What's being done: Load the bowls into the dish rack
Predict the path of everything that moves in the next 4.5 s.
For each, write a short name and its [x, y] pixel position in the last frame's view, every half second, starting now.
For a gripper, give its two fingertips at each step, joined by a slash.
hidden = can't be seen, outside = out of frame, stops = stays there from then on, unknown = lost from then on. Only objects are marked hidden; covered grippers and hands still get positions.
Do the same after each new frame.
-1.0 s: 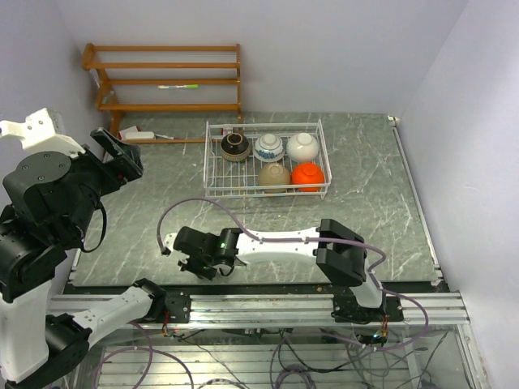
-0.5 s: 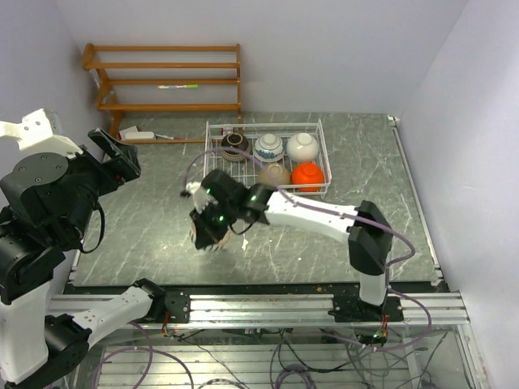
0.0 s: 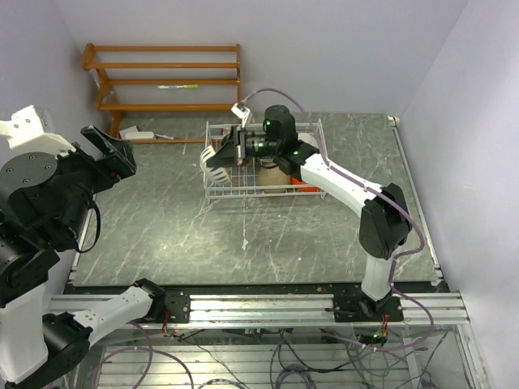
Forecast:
white bowl with dark stripes: [215, 165] [229, 163] [226, 167] [224, 173] [229, 173] [235, 174] stops
robot's left gripper: [92, 156]/[130, 141] [91, 155]/[129, 141] [89, 155]/[128, 141] [89, 155]/[128, 141] [92, 155]/[130, 141] [102, 150]/[140, 137] [105, 149]/[143, 136] [105, 149]/[143, 137] [127, 147]/[165, 138] [165, 158]/[199, 154]
robot's right gripper: [208, 164]/[208, 165] [223, 155]/[224, 156] [220, 158]/[221, 159] [221, 164]/[221, 165] [232, 164]/[233, 166] [241, 163]/[243, 167] [249, 161]/[255, 167] [254, 158]/[262, 164] [260, 146]/[286, 150] [300, 168]/[331, 165]

